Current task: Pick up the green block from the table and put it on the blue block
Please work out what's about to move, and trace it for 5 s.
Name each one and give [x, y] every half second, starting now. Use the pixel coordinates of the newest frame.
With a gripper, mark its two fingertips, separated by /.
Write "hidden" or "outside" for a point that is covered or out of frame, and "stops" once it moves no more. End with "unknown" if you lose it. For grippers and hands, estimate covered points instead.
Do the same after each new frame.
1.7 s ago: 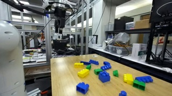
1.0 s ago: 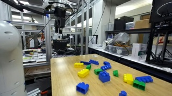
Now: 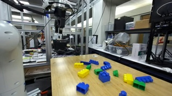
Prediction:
black robot gripper: [56, 33]/[61, 34] [62, 33]/[68, 34] [69, 33]/[75, 34] [74, 33]/[81, 35] [80, 34]/[88, 35] [85, 35]/[95, 36] [91, 39]/[101, 40] [97, 46]/[108, 48] [99, 52]/[109, 53] [96, 54]/[106, 55] [95, 55]/[104, 56]

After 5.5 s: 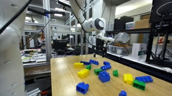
green block: [98, 71] [98, 71] [98, 71] [98, 71] [98, 71] [98, 71] [97, 68] [95, 62] [96, 51] [98, 48] [98, 50]
black robot gripper: [95, 57]/[103, 57] [95, 62]/[103, 62] [95, 67]/[103, 66] [94, 69]/[102, 68] [94, 70]/[102, 69] [94, 71]/[101, 69] [93, 69]/[100, 67] [92, 62]/[98, 61] [93, 52]/[98, 50] [95, 48]/[100, 47] [95, 49]/[99, 48]

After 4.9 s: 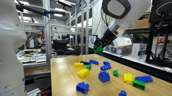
green block: [98, 50] [100, 55] [101, 56] [101, 56] [101, 56] [101, 56] [101, 56] [101, 56] [101, 56] [101, 57] [104, 58]
black robot gripper: [95, 49]/[99, 48] [97, 54]/[100, 52] [98, 55]/[101, 54] [98, 55]/[101, 54] [98, 55]/[101, 54] [98, 55]/[101, 54] [98, 55]/[101, 54] [98, 55]/[101, 54] [98, 55]/[100, 54] [98, 56]/[100, 54] [101, 57]/[103, 56]

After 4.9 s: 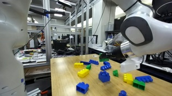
green block: [104, 58] [108, 62] [107, 63] [106, 64] [105, 65] [104, 66] [103, 68] [103, 70] [102, 70] stops
black robot gripper: [101, 57]/[102, 55] [104, 63]/[106, 61] [103, 64]/[105, 62] [102, 65]/[104, 63] [101, 67]/[103, 65] [100, 68]/[102, 66] [99, 70]/[102, 68] [99, 72]/[102, 69] [99, 72]/[102, 69] [98, 72]/[102, 69] [97, 73]/[101, 69]

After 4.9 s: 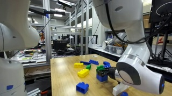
black robot gripper: [98, 73]/[102, 69] [96, 74]/[101, 68] [97, 70]/[99, 67] [95, 60]/[97, 59] [92, 52]/[94, 52] [89, 52]/[91, 52] [87, 54]/[89, 54] [89, 55]/[91, 55] [99, 54]/[100, 54] [104, 56]/[105, 55] [104, 60]/[105, 59]

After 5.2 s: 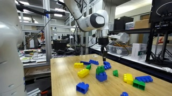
black robot gripper: [104, 61]/[105, 61] [102, 63]/[103, 63] [101, 66]/[101, 65] [99, 67]/[100, 67] [100, 66]/[101, 66] [100, 62]/[101, 62] [97, 56]/[96, 55] [94, 51]/[91, 50] [93, 49]/[88, 48] [95, 48]/[90, 47] [96, 46]/[91, 46]

